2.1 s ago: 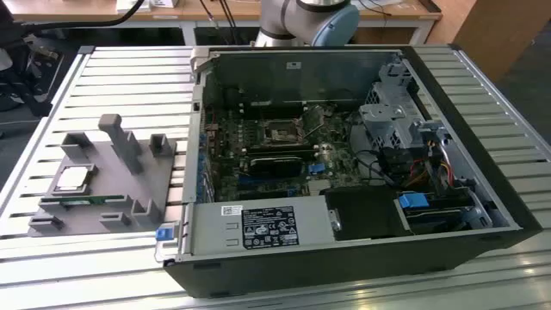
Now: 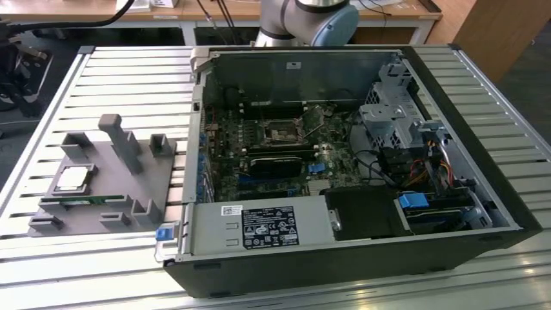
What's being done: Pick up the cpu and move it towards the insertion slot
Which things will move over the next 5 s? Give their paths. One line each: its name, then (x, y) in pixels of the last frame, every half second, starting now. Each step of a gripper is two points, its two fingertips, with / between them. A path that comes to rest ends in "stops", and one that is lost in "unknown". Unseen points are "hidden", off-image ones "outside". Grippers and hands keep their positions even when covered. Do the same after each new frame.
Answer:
gripper: (34, 112)/(33, 112) (30, 113)/(30, 113) (30, 115)/(29, 115) (39, 117)/(23, 118) (48, 120)/(18, 121) (55, 123)/(14, 125) (58, 125)/(13, 127) (59, 126)/(14, 129) (60, 128)/(16, 130) stops

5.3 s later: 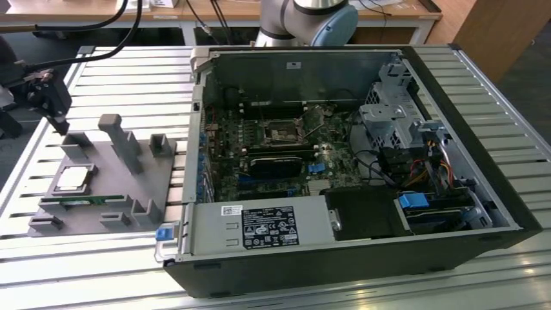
gripper: (62, 130)/(18, 133) (63, 131)/(19, 134) (63, 132)/(20, 135) (64, 133)/(21, 136) (65, 134)/(22, 137) (66, 136)/(23, 138) (67, 137)/(25, 140) (68, 139)/(26, 141) stops

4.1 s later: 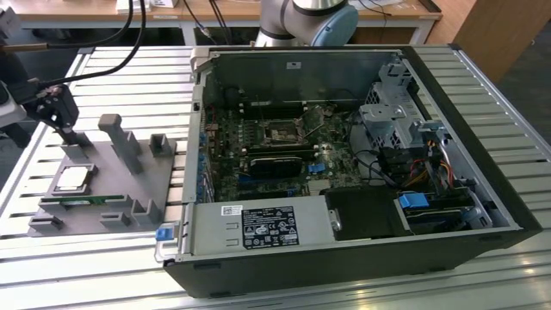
gripper: (69, 140)/(27, 143) (70, 141)/(28, 144) (70, 142)/(28, 145) (70, 143)/(29, 145) (71, 144)/(30, 146) (72, 145)/(31, 148) (73, 146)/(32, 149) (74, 148)/(33, 150) (75, 149)/(35, 151) stops

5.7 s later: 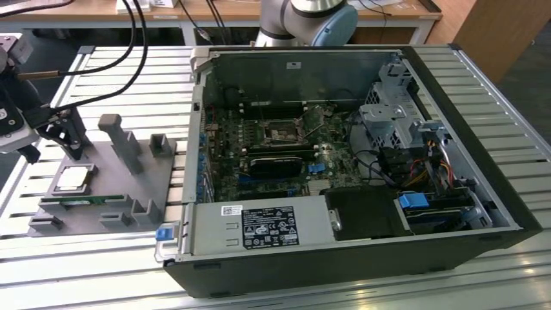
gripper: (76, 155)/(37, 158) (77, 157)/(38, 160) (78, 159)/(39, 162) (79, 160)/(40, 163) (79, 161)/(41, 164) (80, 162)/(42, 165) (81, 163)/(43, 166) (82, 165)/(45, 168) (83, 166)/(46, 169) stops

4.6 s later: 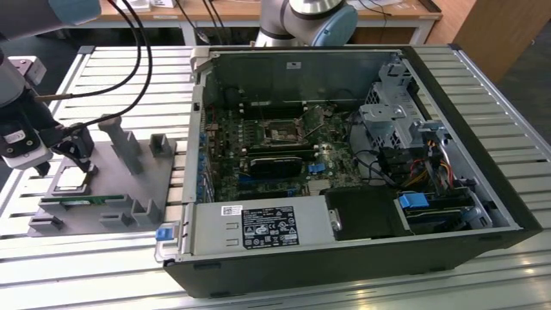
gripper: (84, 168)/(47, 171) (86, 170)/(49, 172) (88, 172)/(51, 174) (88, 173)/(52, 175) (88, 174)/(52, 176) (89, 175)/(53, 177) stops

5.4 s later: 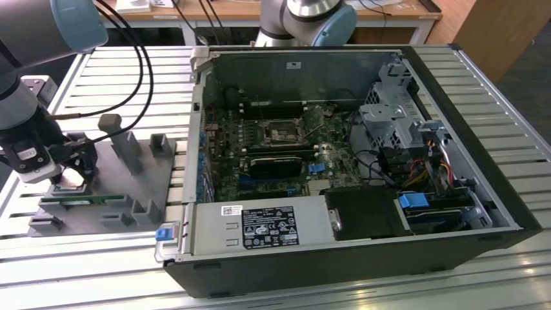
silver square CPU: (72, 177) (72, 177) (72, 177) (71, 176) (70, 174) (68, 172) (67, 170) (66, 169) stops
gripper: (89, 178)/(59, 180) (88, 178)/(60, 180) (87, 179)/(61, 180) (86, 178)/(61, 179) (85, 176)/(59, 177) (83, 174)/(57, 175) (82, 173)/(55, 174) (81, 172)/(55, 173) (80, 171)/(54, 172) stops

